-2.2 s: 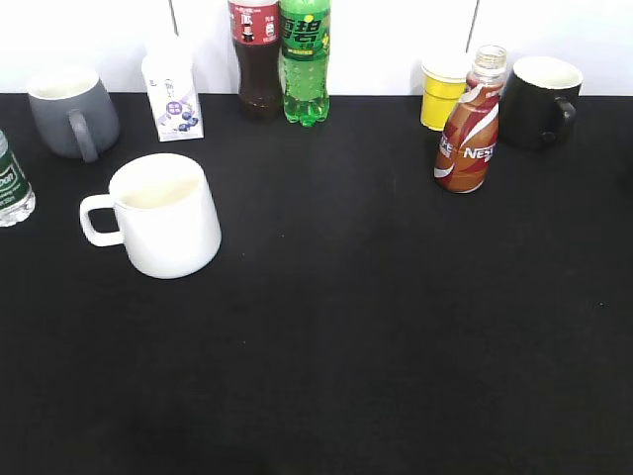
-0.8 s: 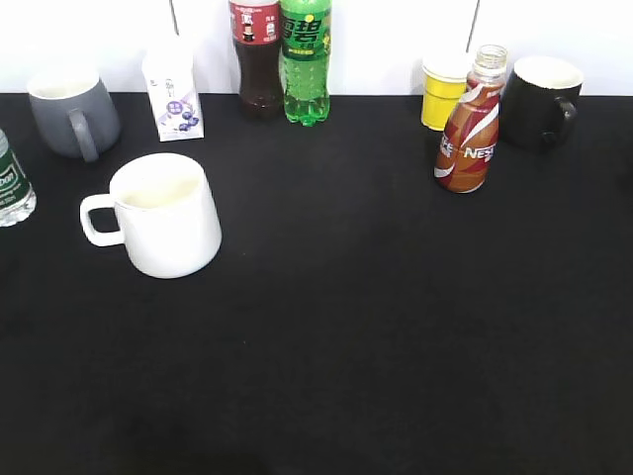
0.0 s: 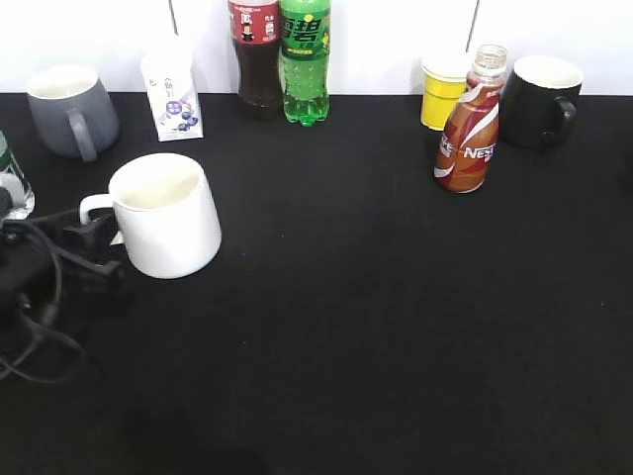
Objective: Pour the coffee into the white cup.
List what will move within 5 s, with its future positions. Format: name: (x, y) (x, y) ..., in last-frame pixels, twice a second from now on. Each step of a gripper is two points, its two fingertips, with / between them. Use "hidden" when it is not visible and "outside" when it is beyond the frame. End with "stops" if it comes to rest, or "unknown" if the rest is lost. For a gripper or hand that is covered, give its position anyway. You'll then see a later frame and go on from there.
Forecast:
white mug: (160, 216) (173, 208) (198, 196) (232, 185) (232, 185) (232, 185) (236, 190) (301, 179) (385, 175) (408, 182) (412, 188)
Nescafe coffee bottle: (471, 125) (471, 125) (471, 125) (471, 125) (471, 125) (471, 124) (468, 118) (491, 59) (523, 6) (529, 5) (530, 9)
robot's left gripper: (79, 224)/(109, 227) (98, 198)/(126, 200) (146, 136)/(152, 138) (202, 134)/(207, 137) (203, 135)/(208, 137) (203, 135)/(208, 137) (203, 135)/(208, 138) (268, 117)/(273, 120) (340, 111)/(345, 114) (380, 115)/(386, 119) (388, 107)/(394, 111)
robot's right gripper: outside outside outside outside outside (478, 173)/(525, 160) (426, 147)/(458, 134) (430, 89)/(463, 57) (462, 23)/outside (469, 28)/outside (478, 32)/outside

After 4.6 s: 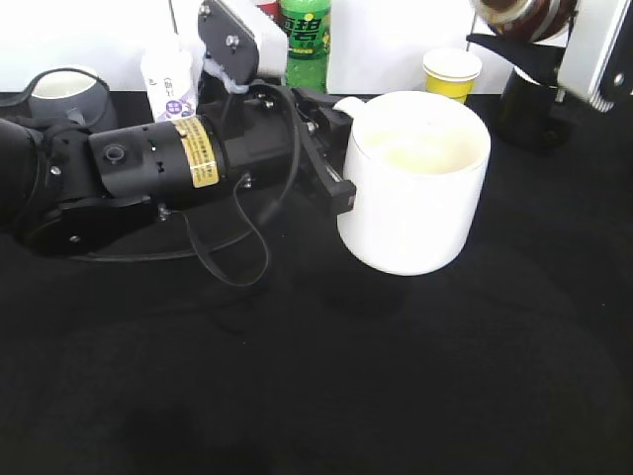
white mug: (408, 182) (412, 189) (416, 196) (420, 203) (364, 190) (304, 176) (230, 152) (177, 169) (169, 178) stops
Nescafe coffee bottle: (529, 6) (531, 10) (532, 14) (534, 18) (528, 12) (522, 7) (522, 2) (526, 2) (529, 3) (537, 43) (536, 106)
robot's left gripper: (380, 115)/(386, 119) (391, 103)/(396, 108) (399, 114)/(404, 119) (403, 125)/(408, 130) (403, 128)/(407, 133) (391, 121)/(396, 125) (191, 111)/(196, 113) (122, 143)/(128, 143) (122, 156)/(136, 157) (80, 167)/(102, 170) (76, 136)/(99, 146)
robot's right gripper: (475, 31)/outside (479, 31)/outside (483, 32)/outside (485, 31)/outside (486, 30)/outside (462, 18)/outside outside outside outside (498, 3)/outside (482, 139)/(524, 128)

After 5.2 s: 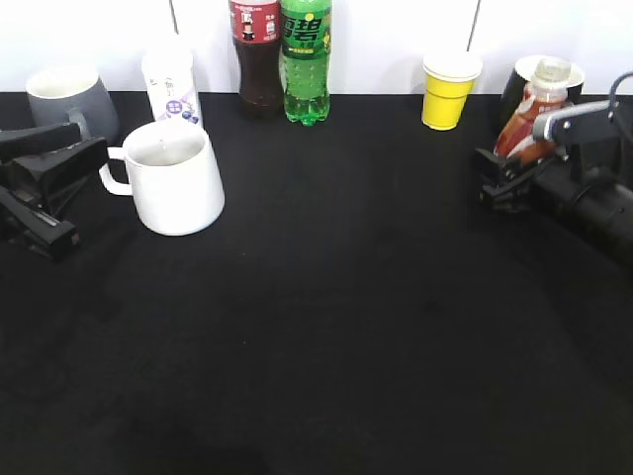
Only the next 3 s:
robot's left gripper: (73, 138)/(95, 148) (73, 138)/(95, 149) (57, 201)/(80, 205) outside outside outside outside
robot's right gripper: (481, 159)/(522, 149) (492, 184)/(542, 175) (569, 229)/(631, 220) outside outside outside outside

